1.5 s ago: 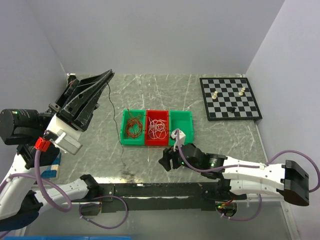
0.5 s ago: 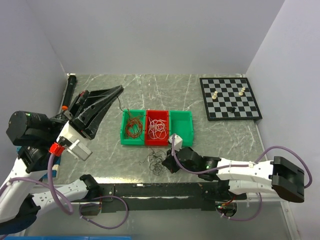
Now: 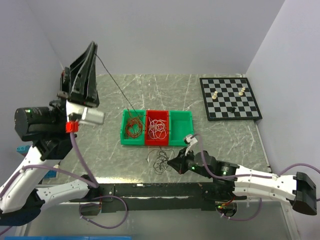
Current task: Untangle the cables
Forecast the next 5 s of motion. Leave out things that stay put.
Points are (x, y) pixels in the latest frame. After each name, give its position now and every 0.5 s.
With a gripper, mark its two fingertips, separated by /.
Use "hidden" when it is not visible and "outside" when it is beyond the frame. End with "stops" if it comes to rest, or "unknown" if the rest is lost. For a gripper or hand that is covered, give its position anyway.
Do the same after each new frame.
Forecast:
long thin black cable: (141, 126) (140, 142) (139, 158) (138, 171) (141, 170) (152, 169) (151, 169) (154, 168) (155, 168) (156, 168) (158, 169)
short thin black cable: (162, 161) (158, 165) (154, 168) (152, 171) (155, 169) (163, 165) (163, 166) (166, 164) (167, 164) (168, 163) (171, 163)
robot's left gripper: (94, 42)/(94, 42) (97, 76)/(97, 76) (126, 113)/(126, 113) (123, 129)/(123, 129) (124, 130)/(124, 130) (129, 134)/(130, 147) (152, 143)/(151, 161) (157, 153)/(155, 168) (161, 159)/(161, 162) (158, 162)/(158, 162) (156, 160)/(156, 165)
robot's right gripper: (168, 163)/(168, 163) (174, 166)/(175, 165) (182, 155)/(182, 155) (160, 175)/(167, 169) (158, 167)/(158, 167) (170, 159)/(170, 159) (171, 164)/(171, 164) (173, 164)/(173, 164) (173, 164)/(173, 164) (174, 161)/(174, 161) (178, 159)/(178, 159)

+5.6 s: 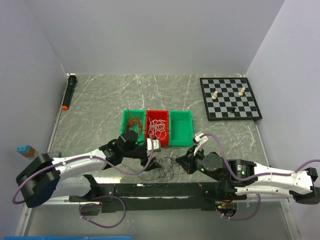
long thin black cable: (160, 168) (160, 163) (161, 158) (161, 153) (143, 121) (135, 113) (138, 144) (135, 159) (129, 159) (125, 156) (132, 157)
short thin black cable: (171, 163) (172, 159) (172, 156) (172, 153) (177, 133) (175, 128) (161, 149) (144, 159) (135, 161) (131, 159) (140, 158)
robot's left gripper: (160, 152)/(162, 166) (163, 154)/(164, 164) (159, 161)/(159, 161) (144, 140)/(144, 140) (90, 84)/(90, 84) (66, 58)/(66, 58) (111, 106)/(111, 106) (132, 115)/(132, 115) (133, 113)/(133, 113) (133, 106)/(133, 106) (128, 98)/(128, 98)
robot's right gripper: (176, 159)/(176, 159) (175, 159)/(175, 159) (180, 156)/(180, 156) (201, 154)/(201, 154) (208, 140)/(208, 140) (204, 136)/(204, 136) (186, 141)/(189, 140) (172, 147)/(184, 140) (146, 162)/(155, 150) (133, 158)/(140, 147) (137, 149)/(137, 149)

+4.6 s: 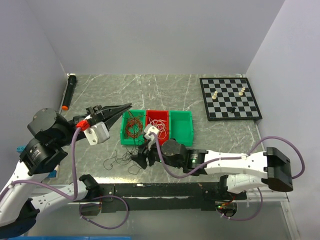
long thin black cable: (125, 156) (133, 157) (142, 158) (146, 161) (145, 160) (149, 157) (151, 156) (155, 155) (155, 156) stops
short thin black cable: (130, 159) (142, 158) (153, 158) (155, 158) (157, 157) (159, 155) (160, 153) (165, 154) (164, 156) (163, 156) (161, 156)
robot's left gripper: (133, 105)/(133, 105) (127, 96)/(127, 96) (133, 102)/(141, 126) (146, 127)/(146, 137) (151, 144)/(150, 148) (157, 150)/(156, 152) (158, 142)/(158, 142) (157, 137)/(157, 139) (159, 139)/(159, 148) (157, 148)/(157, 149) (158, 143)/(158, 143)
robot's right gripper: (131, 157)/(138, 147) (141, 150)/(141, 150) (159, 149)/(159, 149) (159, 149)/(159, 149) (160, 145)/(160, 145) (158, 143)/(158, 143) (160, 143)/(160, 143) (167, 142)/(167, 142) (165, 144)/(165, 144) (164, 144)/(164, 144) (162, 144)/(162, 144)

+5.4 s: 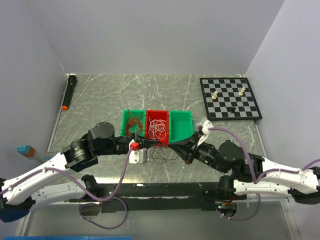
long thin black cable: (154, 155) (160, 149) (170, 142) (166, 145) (156, 152) (138, 162) (143, 162) (145, 160) (148, 160) stops
short thin black cable: (162, 155) (172, 146) (193, 137) (213, 129) (233, 122) (245, 119) (216, 138) (190, 113) hidden (186, 93) (178, 117)
robot's left gripper: (157, 142)/(157, 142) (156, 141)/(156, 141) (154, 141)/(154, 141) (139, 138)/(139, 138) (123, 153)/(123, 153) (95, 160)/(95, 160) (116, 145)/(116, 145) (124, 148)/(124, 148) (126, 147)/(126, 147) (127, 148)/(127, 148) (129, 147)/(129, 147)
robot's right gripper: (169, 143)/(169, 143) (180, 141)/(180, 141) (202, 132)/(202, 132) (229, 125)/(229, 125) (249, 117)/(249, 117) (261, 112)/(261, 112) (239, 112)/(239, 112) (198, 111)/(198, 111) (193, 78)/(193, 78) (190, 77)/(190, 77) (185, 96)/(185, 96)

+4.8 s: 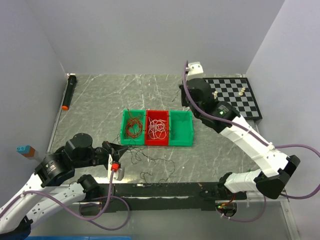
long thin black cable: (148, 160) (149, 160) (149, 160) (151, 159) (154, 158) (155, 154) (156, 150) (164, 151) (168, 152) (173, 152) (179, 148)
short thin black cable: (179, 111) (178, 125) (181, 130) (181, 131) stops
robot's left gripper: (128, 148)/(128, 148) (129, 146)/(129, 146) (130, 145)/(130, 145) (130, 143)/(130, 143) (131, 127)/(131, 127) (131, 128)/(131, 128) (130, 130)/(130, 130) (130, 130)/(132, 139) (143, 141)/(143, 161) (154, 151)/(153, 165) (154, 158)/(154, 158)
robot's right gripper: (186, 91)/(186, 91) (185, 101)/(185, 101) (184, 114)/(185, 114) (176, 114)/(188, 113) (175, 133)/(188, 125) (163, 152)/(171, 139) (173, 135)/(173, 135) (180, 127)/(180, 127) (182, 129)/(182, 129) (183, 128)/(183, 128) (185, 127)/(185, 127)

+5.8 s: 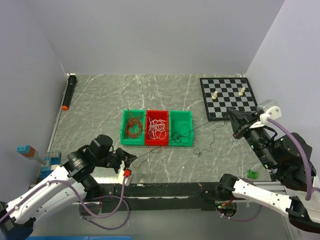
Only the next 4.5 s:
long thin black cable: (188, 142) (187, 143) (179, 150) (170, 157) (175, 148) (190, 97) (203, 55) (229, 58) (290, 90) (187, 69)
robot's left gripper: (135, 158)/(135, 158) (134, 153)/(134, 153) (139, 142)/(136, 160) (155, 135)/(155, 151) (171, 135)/(169, 153) (137, 83)/(152, 98) (130, 85)/(144, 100) (131, 97)/(142, 113) (138, 107)/(147, 126) (170, 126)/(172, 148)
robot's right gripper: (227, 107)/(227, 107) (232, 105)/(232, 105) (201, 126)/(201, 126) (186, 134)/(186, 134) (193, 113)/(193, 113) (221, 52)/(221, 52) outside outside outside (219, 7)/(219, 7)

